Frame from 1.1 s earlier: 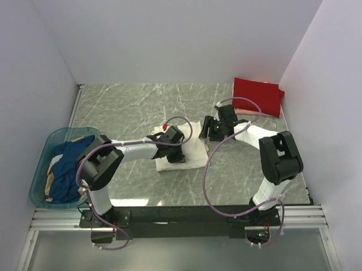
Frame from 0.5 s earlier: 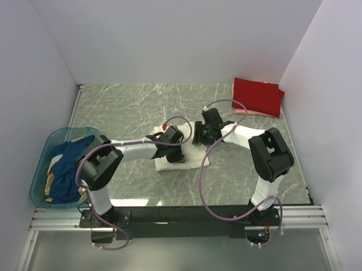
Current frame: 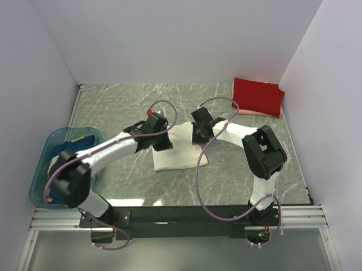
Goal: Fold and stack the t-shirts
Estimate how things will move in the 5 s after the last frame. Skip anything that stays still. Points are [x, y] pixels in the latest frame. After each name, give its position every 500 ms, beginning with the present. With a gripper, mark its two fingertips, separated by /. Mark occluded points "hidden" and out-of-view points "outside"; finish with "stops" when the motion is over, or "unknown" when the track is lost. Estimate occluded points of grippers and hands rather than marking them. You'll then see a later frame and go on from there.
folded white t-shirt: [180, 147] [197, 123] [221, 100] [231, 92] [241, 87] [251, 84] [256, 87] [258, 93] stops
robot's left gripper: [172, 148]/[172, 147] [157, 156]/[157, 156] [155, 158]/[155, 158] [154, 162]/[155, 162] [155, 162]/[155, 162] [155, 163]/[155, 163] [154, 164]/[155, 164] [154, 164]/[156, 164] [151, 159]/[153, 159] [148, 156]/[150, 156] [144, 153]/[147, 152]
robot's right gripper: [195, 143]/[195, 143] [210, 116]/[210, 116] [233, 89]/[233, 89] [240, 80]/[240, 80] [249, 73]/[249, 73] [259, 69]/[259, 69] [270, 76]/[270, 76] [261, 86]/[275, 88] [216, 103]/[232, 104] [212, 140]/[228, 141] [213, 151]/[229, 151]

